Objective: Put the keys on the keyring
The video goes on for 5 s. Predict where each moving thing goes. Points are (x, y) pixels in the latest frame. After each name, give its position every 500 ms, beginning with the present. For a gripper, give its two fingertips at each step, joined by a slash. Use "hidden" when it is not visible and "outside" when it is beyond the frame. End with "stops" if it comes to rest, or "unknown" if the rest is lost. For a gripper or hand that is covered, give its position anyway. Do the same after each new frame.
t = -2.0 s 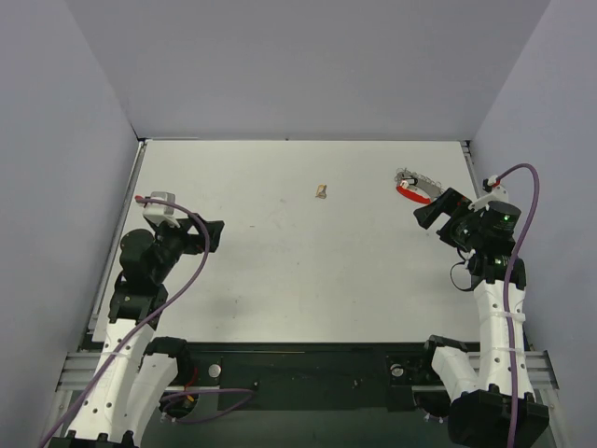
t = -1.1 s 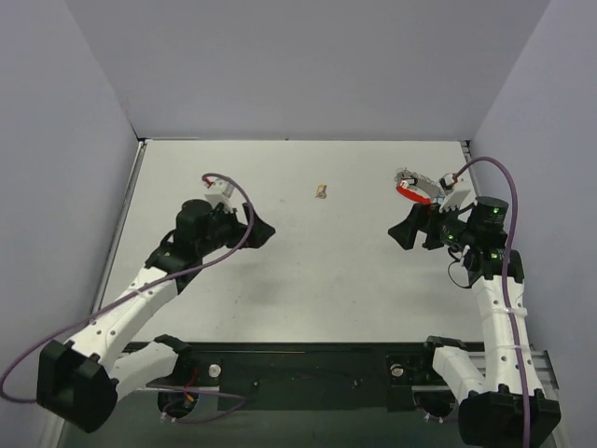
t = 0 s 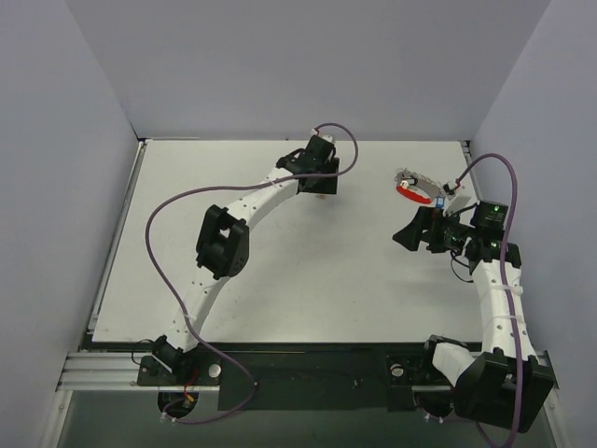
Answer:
robot's left gripper: (316, 191)/(333, 193) (294, 202)/(310, 202) (212, 200)/(239, 196) (202, 237)/(227, 232) (205, 244)/(229, 238) (210, 244)/(234, 238) (210, 244)/(234, 238) (211, 245)/(234, 239) (211, 245)/(234, 240) (228, 234)/(250, 234) (224, 236)/(248, 238)
robot's right gripper: (394, 237)/(420, 236) (374, 246)/(396, 229) (353, 218)/(356, 186) (336, 201)/(333, 178) (328, 195)/(326, 185) (322, 192)/(320, 185) (320, 194)/(319, 188) (319, 197)/(318, 191) (317, 196)/(317, 190) (336, 199)/(328, 174) (326, 187)/(324, 171)

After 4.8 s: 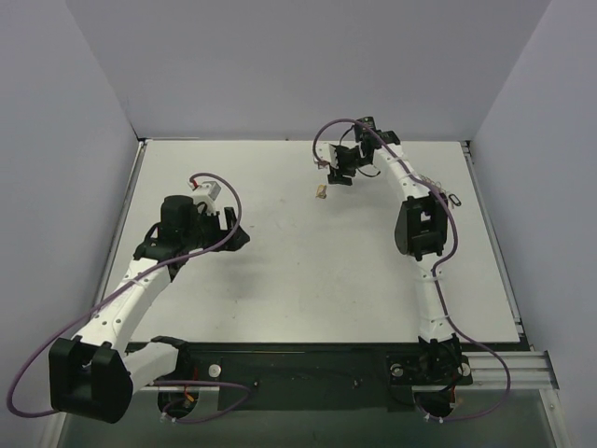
key with yellow tag: (321, 191) (321, 191) (321, 191) (321, 191) (321, 191) (321, 191) (321, 191) (326, 194) (344, 202) (349, 204) (349, 204)
robot's left gripper: (225, 236)/(248, 238) (224, 236)/(247, 238) (223, 236)/(246, 238) (230, 234)/(252, 235) (281, 198)/(298, 199) (306, 189)/(318, 186) (314, 188)/(322, 184) (319, 193)/(325, 191) (344, 214)/(349, 213) (329, 226)/(335, 225) (239, 202)/(264, 199)
robot's right gripper: (329, 184)/(326, 166) (324, 185)/(322, 175) (318, 188)/(318, 179) (314, 173)/(320, 164) (353, 172)/(364, 164) (375, 222)/(383, 220) (385, 223)/(390, 220) (390, 220)/(393, 214) (390, 224)/(394, 216) (392, 239)/(400, 230) (362, 208)/(378, 210)

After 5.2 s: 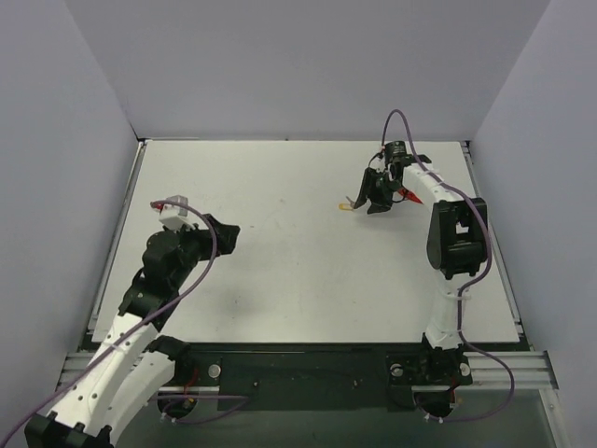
key with yellow tag: (349, 204) (349, 204) (348, 204) (349, 204) (360, 219) (407, 270) (418, 299) (409, 291) (399, 278) (395, 275) (395, 275)
robot's left gripper: (212, 230)/(237, 226) (214, 246)/(237, 241) (215, 248)/(238, 243) (215, 248)/(238, 243) (218, 248)/(240, 245) (233, 246)/(252, 250) (234, 245)/(253, 253) (230, 247)/(250, 257) (227, 249)/(248, 262) (227, 249)/(248, 262) (251, 255)/(267, 263)
robot's right gripper: (356, 208)/(368, 212) (353, 202)/(360, 206) (353, 206)/(358, 208) (354, 208)/(356, 209) (364, 213)/(366, 214) (407, 266)/(408, 265) (428, 300)/(429, 298) (403, 279)/(404, 277) (393, 274)/(394, 272) (383, 268)/(385, 263) (396, 264)/(413, 246)

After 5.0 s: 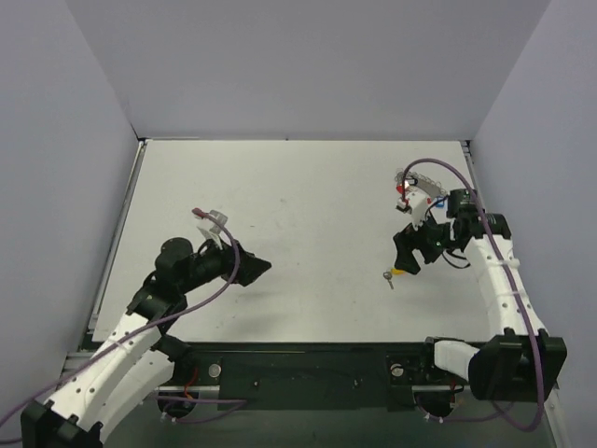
key with yellow tag: (395, 275) (395, 275) (395, 275) (395, 275) (392, 275) (375, 273) (359, 272) (352, 278) (354, 282) stops
robot's left gripper: (255, 257)/(271, 264) (341, 258)/(355, 262) (373, 263)/(382, 265) (384, 264)/(390, 265) (386, 269)/(390, 270) (388, 272)/(388, 272) (363, 266)/(363, 266) (349, 271)/(349, 271) (353, 274)/(353, 274) stops
robot's right gripper: (395, 267)/(413, 248) (411, 252)/(429, 250) (415, 255)/(430, 255) (414, 258)/(428, 257) (414, 260)/(427, 259) (413, 260)/(426, 259) (408, 276)/(414, 254) (372, 284)/(366, 267) (364, 285)/(360, 274) stops

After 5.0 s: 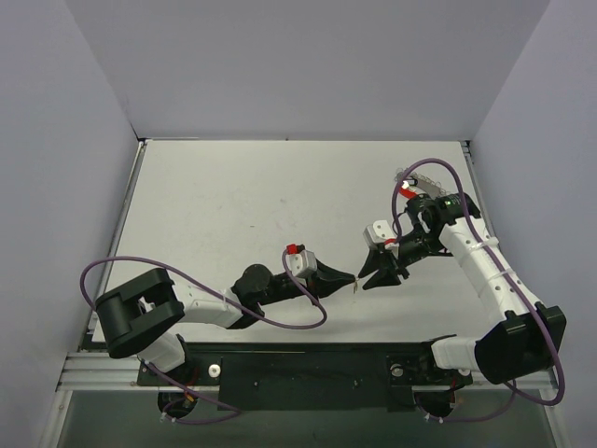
key with yellow tag: (355, 286) (356, 286) (357, 286) (357, 288) (357, 291) (359, 293) (388, 282) (418, 269) (404, 261) (391, 253) (390, 254)
robot's left gripper: (355, 278)/(355, 278) (355, 279)/(355, 279) (355, 279)/(355, 279) (356, 280)/(356, 280) (356, 280)/(356, 280) (352, 273)/(356, 286) (318, 251)/(331, 272) (255, 240)/(276, 260) (246, 247)/(267, 268) stops
robot's right gripper: (362, 288)/(358, 278) (364, 288)/(360, 276) (364, 288)/(360, 277) (361, 288)/(358, 280) (359, 284)/(358, 281) (361, 286)/(360, 283) (385, 277)/(386, 275) (426, 263)/(428, 262) (407, 256)/(408, 255) (387, 246)/(388, 245) (385, 250)/(386, 249)

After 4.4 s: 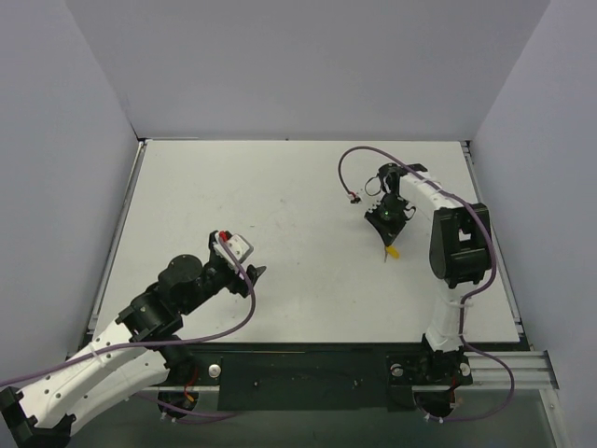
large keyring with red handle: hidden hidden hidden (421, 189) (421, 189) (421, 189) (421, 189) (421, 189) (421, 189) (420, 189) (408, 199)
robot's right gripper: (388, 246)/(389, 244) (385, 250)/(387, 248) (383, 251)/(388, 247) (403, 225)/(410, 222) (425, 187)/(434, 189) (441, 176)/(450, 181) (437, 180)/(443, 185) (435, 177)/(440, 181) (433, 180)/(437, 184) (430, 181)/(435, 186) (417, 199)/(424, 204)

